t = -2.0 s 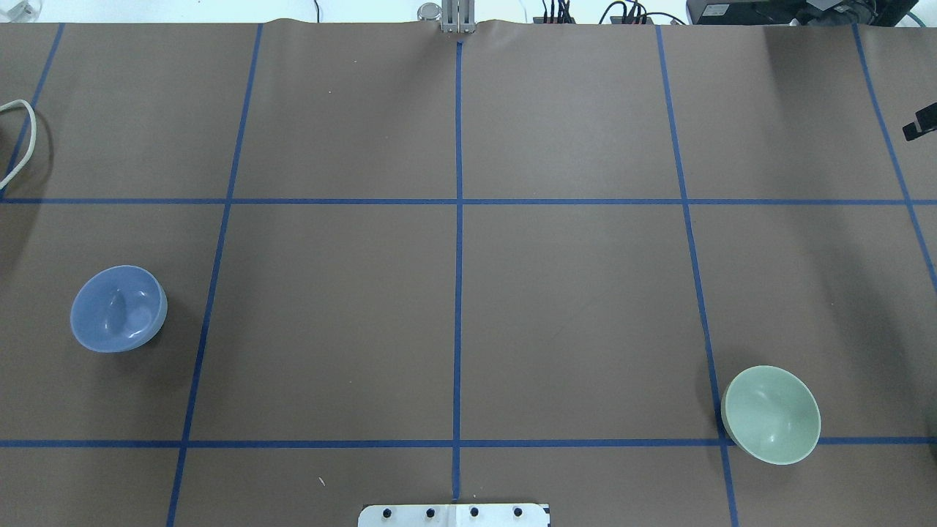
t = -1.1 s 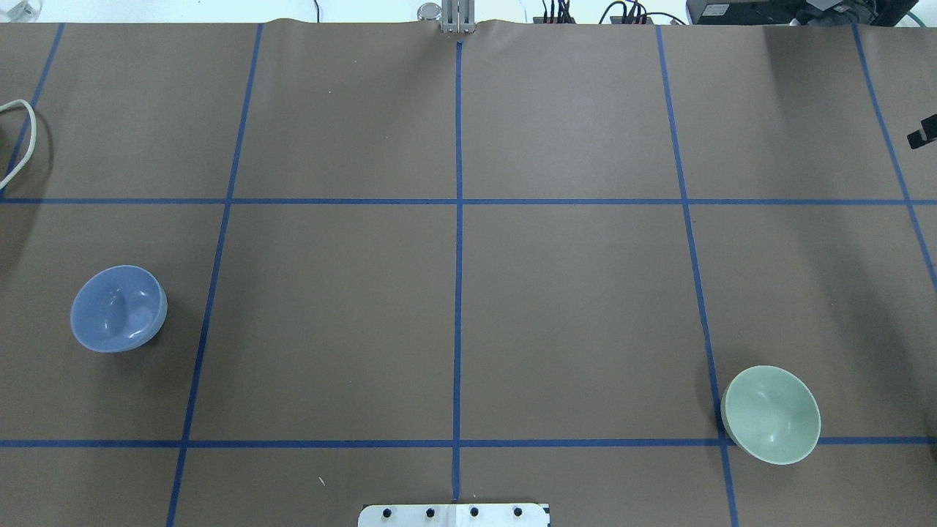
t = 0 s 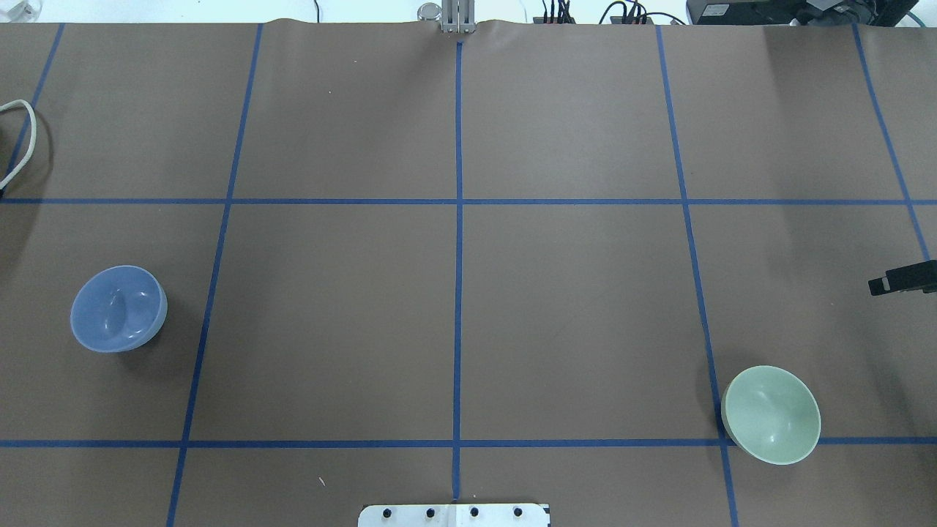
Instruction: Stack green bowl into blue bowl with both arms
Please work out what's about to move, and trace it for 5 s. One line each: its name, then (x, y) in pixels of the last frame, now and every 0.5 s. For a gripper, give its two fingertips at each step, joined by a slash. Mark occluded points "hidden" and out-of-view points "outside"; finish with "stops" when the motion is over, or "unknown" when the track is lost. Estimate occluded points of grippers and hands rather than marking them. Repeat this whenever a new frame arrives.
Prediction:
blue bowl: (119, 309) (119, 309) (119, 309) (119, 309) (119, 309) (119, 309) (119, 309) (119, 309) (128, 306) (207, 284) (296, 259)
green bowl: (770, 414) (770, 414) (770, 414) (770, 414) (770, 414) (770, 414) (770, 414) (770, 419) (767, 401) (738, 341) (705, 275)
robot's left gripper: outside outside/(41, 220) (26, 232)/(73, 243) (43, 255)/(88, 267) (59, 274)/(103, 287) (62, 284)/(105, 297) (67, 285)/(108, 298) (75, 290)/(110, 300) (100, 297)/(102, 298) (132, 289)/(134, 290) (237, 239)/(239, 239)
robot's right gripper: (868, 289)/(915, 287) (818, 317)/(865, 319) (799, 350)/(848, 350) (797, 387)/(847, 381) (796, 411)/(844, 402) (792, 418)/(839, 408) (793, 417)/(828, 410) (800, 411)/(805, 410) (799, 397)/(801, 397) (795, 362)/(797, 362) (753, 292)/(755, 292)

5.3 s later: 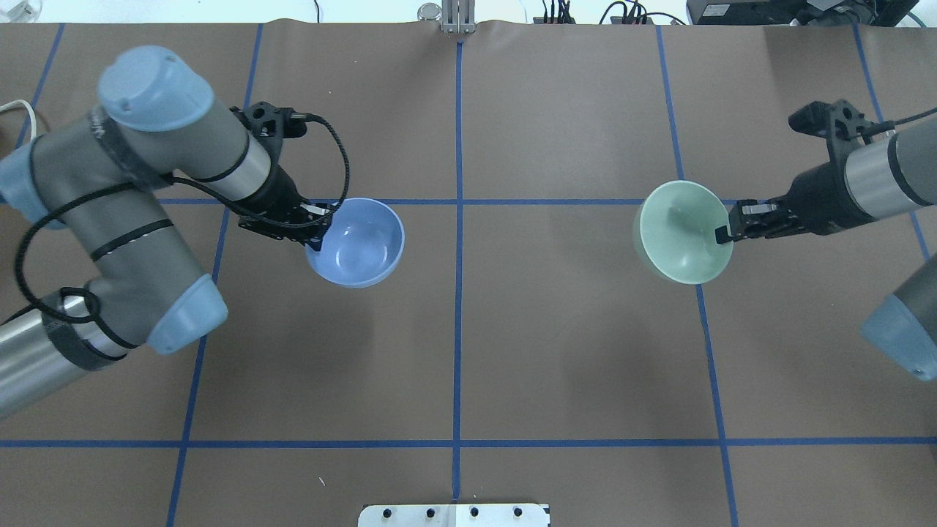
blue bowl: (354, 243) (413, 260) (454, 280) stops
green bowl: (684, 231) (634, 195) (587, 174) (554, 193) (520, 213) (486, 233) (473, 254) (460, 274) stops
robot's left gripper: (314, 244)/(317, 244) (389, 269)/(392, 269) (413, 281)/(416, 281) (419, 283)/(421, 283) (387, 263)/(429, 261) (242, 181)/(298, 184) (70, 151)/(125, 167) outside/(23, 162) outside stops
robot's right gripper: (716, 239)/(718, 239) (660, 187)/(663, 188) (628, 183)/(631, 184) (623, 185)/(625, 186) (600, 203)/(602, 204) (533, 241)/(535, 241) (500, 276)/(503, 276) stops

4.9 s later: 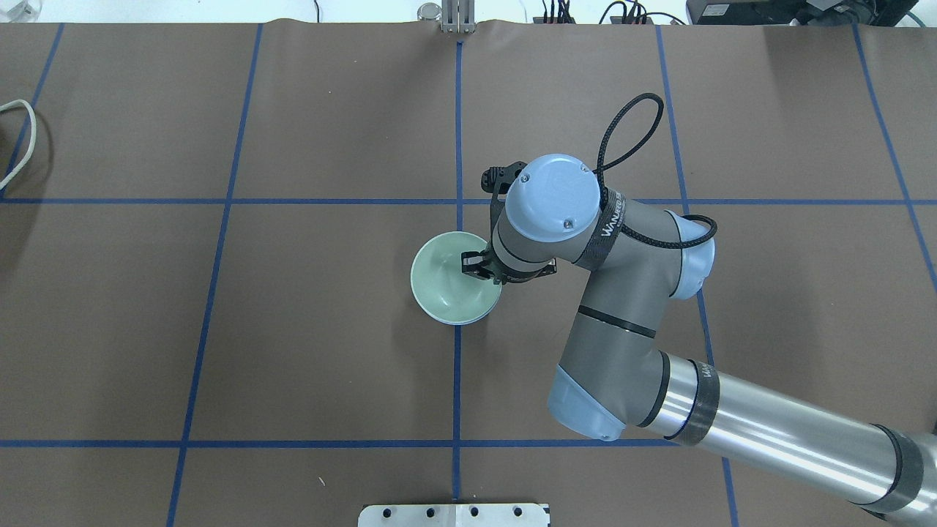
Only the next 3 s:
robot's right gripper: (496, 280)/(499, 280) (496, 278)/(498, 278) (484, 268)/(509, 268) (498, 214)/(554, 213) (638, 127)/(692, 123) (821, 104)/(875, 96) (915, 126)/outside

